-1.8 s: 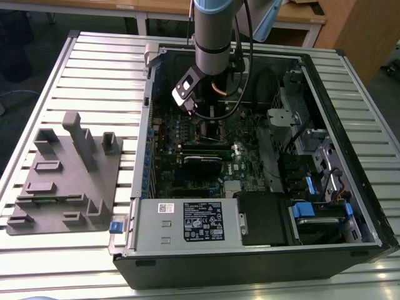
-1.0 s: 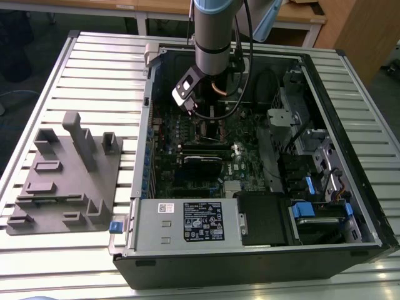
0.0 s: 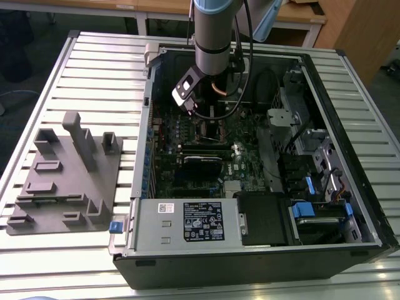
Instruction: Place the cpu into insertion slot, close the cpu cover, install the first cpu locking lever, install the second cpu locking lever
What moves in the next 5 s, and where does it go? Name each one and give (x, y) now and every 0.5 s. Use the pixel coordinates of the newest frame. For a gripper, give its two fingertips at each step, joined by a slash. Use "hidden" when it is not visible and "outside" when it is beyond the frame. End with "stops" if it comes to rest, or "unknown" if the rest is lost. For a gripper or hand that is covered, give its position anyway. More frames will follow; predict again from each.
gripper: (202, 139)/(202, 127) (202, 139)/(202, 127) (202, 139)/(202, 127) (202, 140)/(202, 126) (202, 139)/(202, 125) (203, 135)/(202, 122) (203, 133)/(202, 119) (203, 133)/(202, 119) (203, 132)/(202, 120) (203, 129)/(202, 123) (203, 126)/(203, 126)

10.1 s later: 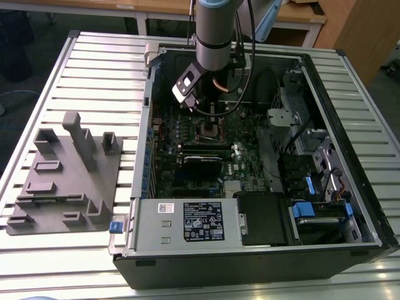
gripper: (201, 131)/(201, 131) (201, 132)/(201, 132) (201, 130)/(201, 130) (202, 126)/(202, 126) (202, 126)/(202, 126) (202, 126)/(202, 126) (202, 126)/(202, 126) (202, 125)/(202, 125) (202, 122)/(202, 121) (203, 118)/(203, 118) (203, 116)/(203, 116)

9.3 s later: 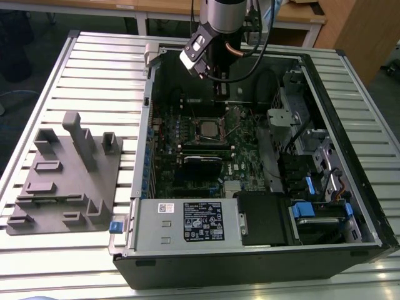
gripper: (209, 113)/(209, 112) (210, 113)/(210, 112) (210, 113)/(210, 112) (212, 113)/(212, 112) (215, 113)/(215, 112) (220, 113)/(220, 112) (224, 112)/(224, 112) (229, 113)/(229, 112) (233, 113)/(233, 113) (237, 113)/(237, 113) (240, 113)/(240, 113)

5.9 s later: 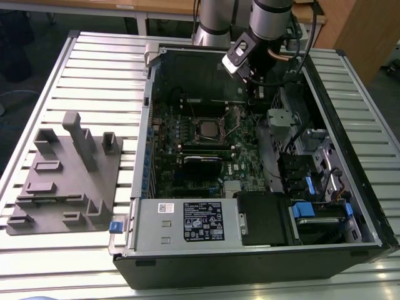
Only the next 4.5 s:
gripper: (244, 114)/(244, 114) (244, 116)/(244, 115) (244, 116)/(244, 115) (244, 116)/(244, 116) (243, 116)/(243, 116) (243, 118)/(243, 117) (243, 120)/(243, 120) (243, 120)/(243, 120) (241, 120)/(241, 120) (238, 120)/(238, 120)

